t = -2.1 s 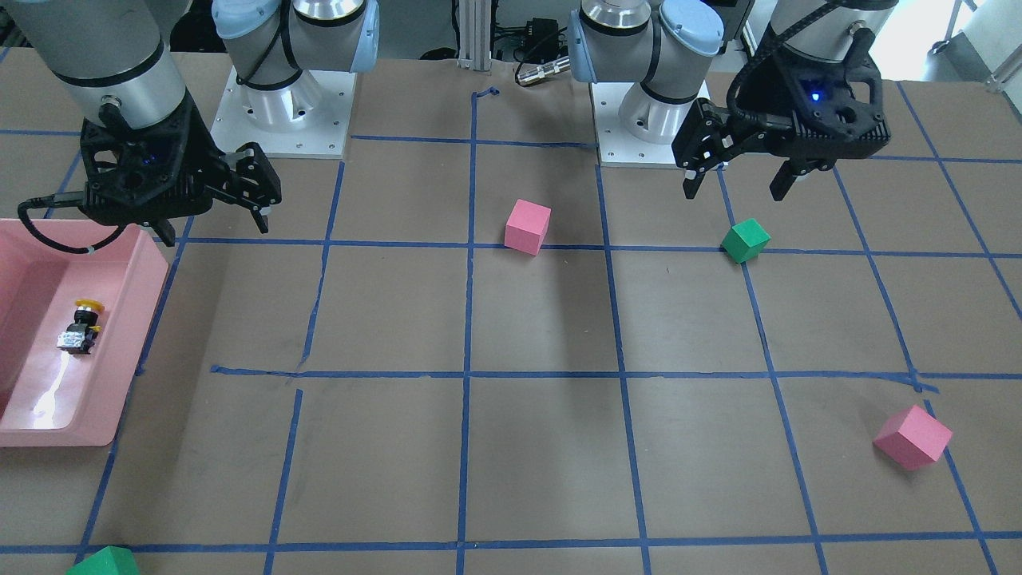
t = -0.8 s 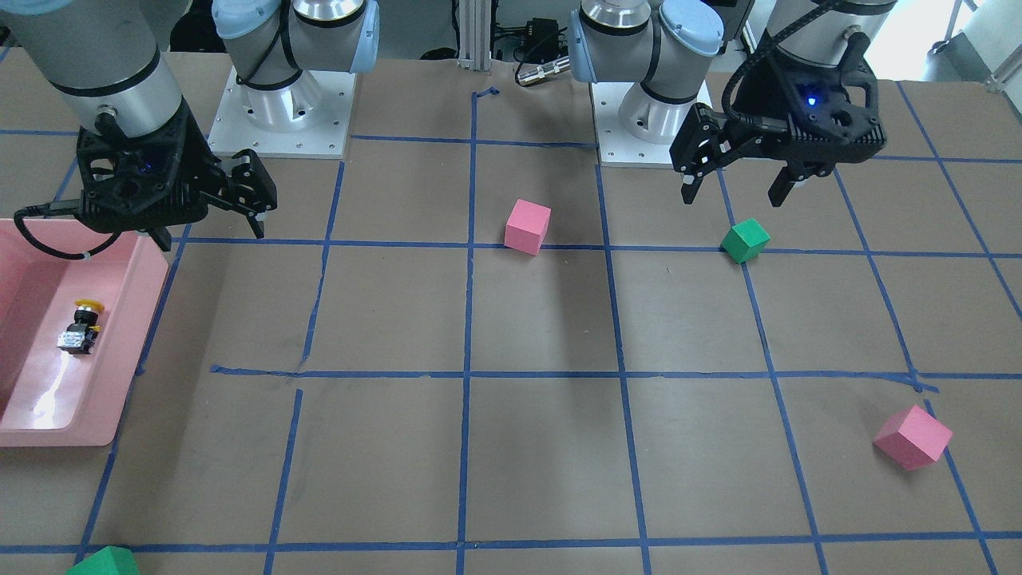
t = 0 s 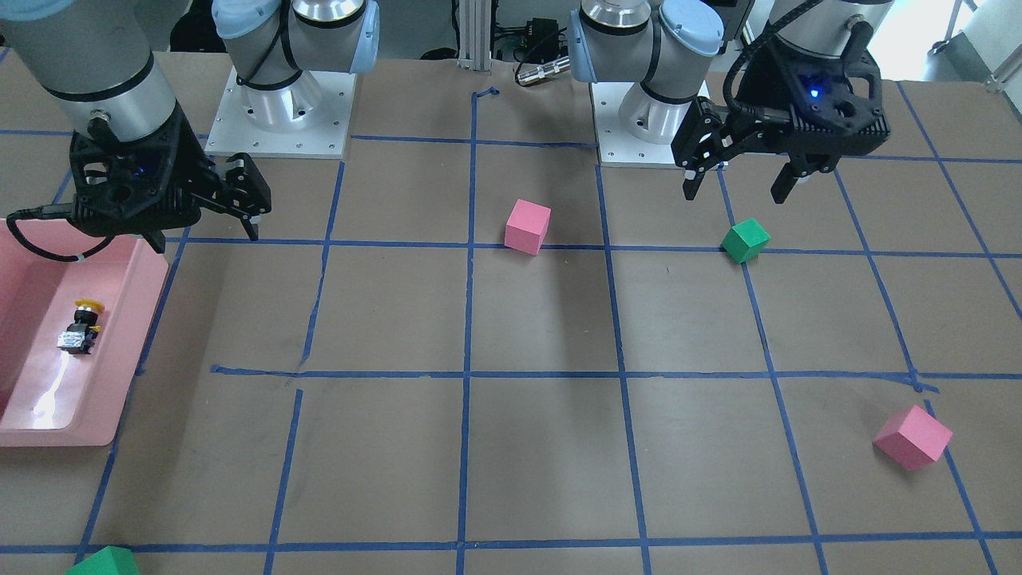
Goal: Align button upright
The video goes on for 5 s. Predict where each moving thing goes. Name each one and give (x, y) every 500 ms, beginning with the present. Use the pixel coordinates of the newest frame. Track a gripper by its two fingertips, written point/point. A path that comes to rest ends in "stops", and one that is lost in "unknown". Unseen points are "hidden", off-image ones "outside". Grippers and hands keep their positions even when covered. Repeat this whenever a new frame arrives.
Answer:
yellow-capped black push button: (81, 326) (81, 326) (81, 326) (81, 326) (81, 326) (81, 326) (81, 326) (80, 326) (77, 327) (75, 329) (46, 325)
robot's right gripper: (253, 236)/(167, 247) (162, 245)/(75, 246) (42, 262)/outside (37, 286)/outside (63, 300)/outside (75, 316)/(19, 302) (88, 318)/(34, 302) (98, 312)/(43, 296) (94, 317)/(42, 302) (92, 317)/(56, 307) (71, 314)/(47, 306)

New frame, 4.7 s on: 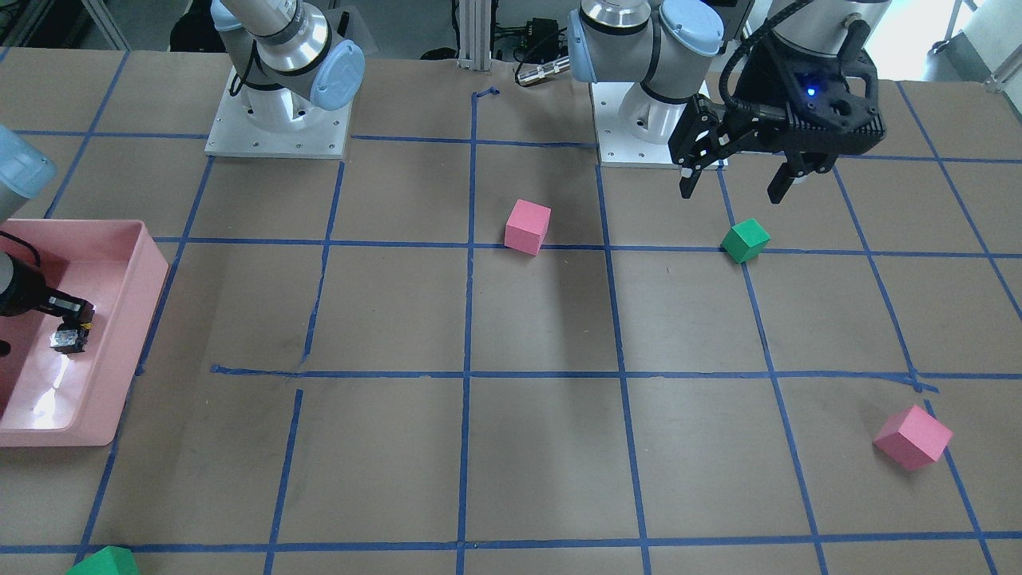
yellow-capped black push button: (73, 329) (29, 322) (39, 330) (80, 346) (180, 366) (306, 387) (432, 408) (478, 419) stops
robot's right gripper: (87, 315)/(63, 308) (51, 309)/(25, 301) (17, 302)/outside (78, 326)/(51, 321) (229, 357)/(201, 351) (361, 382)/(333, 381) (456, 392)/(429, 390) (495, 394)/(469, 391) (468, 406)/(443, 400) (469, 401)/(444, 394) (486, 393)/(462, 385)

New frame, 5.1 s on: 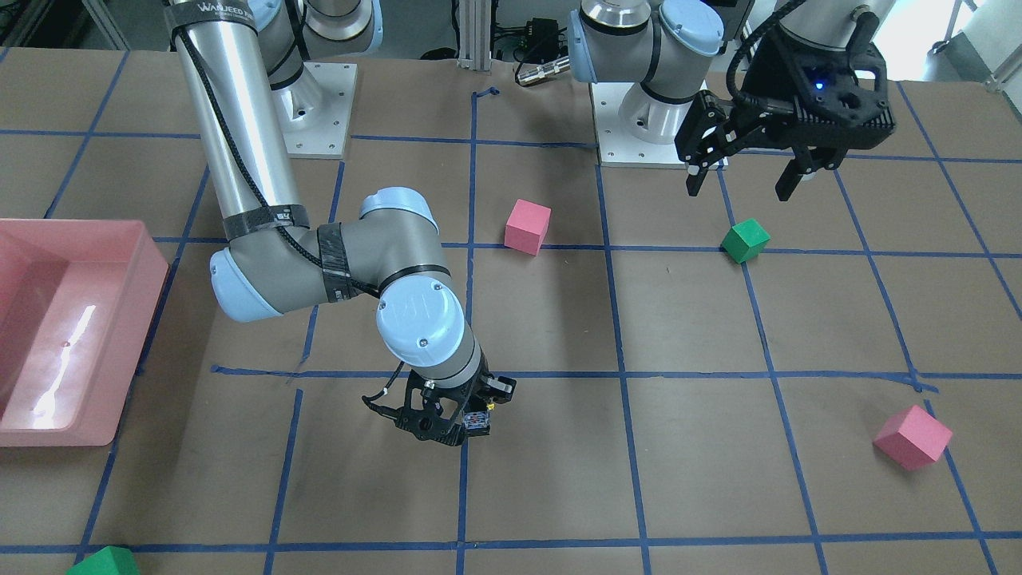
robot's left gripper: (779, 191)/(694, 190) (780, 190)/(694, 188) (777, 192)/(692, 189) (771, 196)/(687, 193) (722, 211)/(643, 209) (641, 254)/(567, 250) (593, 289)/(525, 287) (567, 317)/(504, 323) (541, 342)/(482, 354) (522, 366)/(464, 381) (517, 379)/(460, 394)
robot's right gripper: (488, 394)/(464, 387) (491, 398)/(465, 390) (496, 396)/(457, 384) (492, 383)/(434, 368) (408, 353)/(340, 340) (312, 300)/(234, 290) (283, 301)/(199, 291) (289, 292)/(205, 288) (276, 257)/(192, 258) (258, 232)/(174, 229) (256, 222)/(172, 218)

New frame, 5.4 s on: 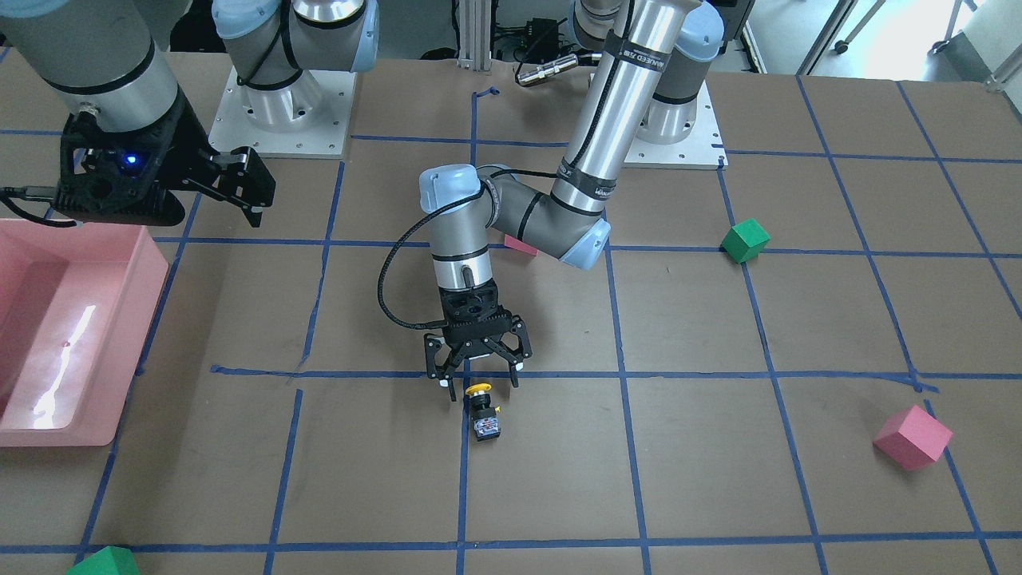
yellow-capped black push button: (482, 412) (482, 412) (482, 412) (483, 411) (480, 403) (474, 393) (469, 379) (468, 353) (466, 328) (454, 339) (443, 350)
robot's left gripper: (518, 380)/(463, 395) (517, 381)/(466, 395) (511, 385)/(471, 396) (505, 387)/(475, 395) (502, 388)/(476, 394) (492, 381)/(464, 386) (489, 359)/(461, 363) (491, 332)/(462, 335) (484, 297)/(455, 301) (484, 307)/(459, 317) (454, 326)/(434, 344)

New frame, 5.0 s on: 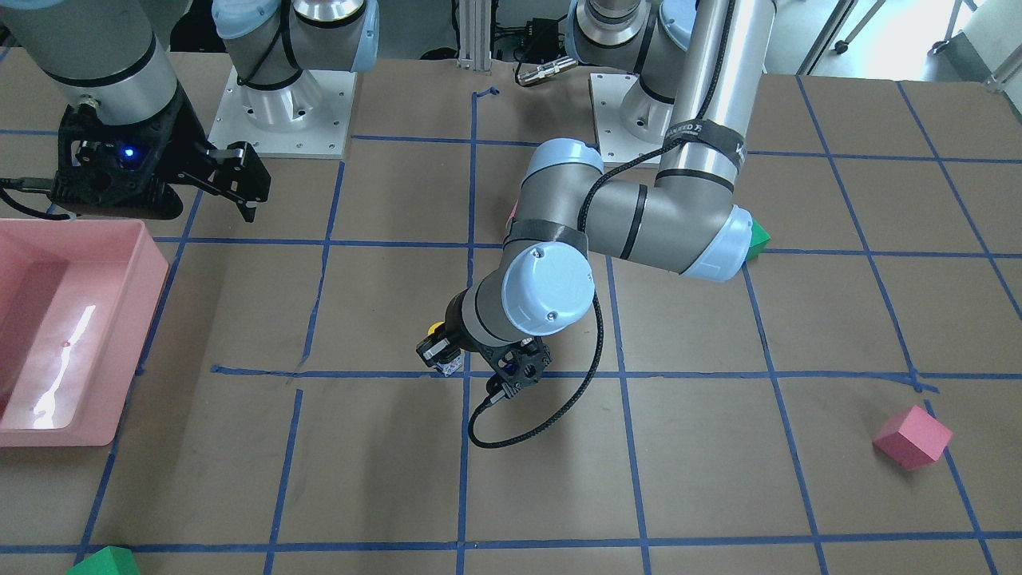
yellow-capped black push button: (442, 350) (451, 354) (459, 359) stops
robot's left gripper: (455, 324)/(435, 342) (463, 339)/(447, 361) (466, 336)/(452, 360) (475, 339)/(462, 362) (476, 338)/(462, 362) (492, 321)/(461, 370) (530, 303)/(490, 349) (618, 252)/(555, 270) (711, 240)/(634, 238) (753, 243)/(669, 241) (754, 247)/(668, 245)

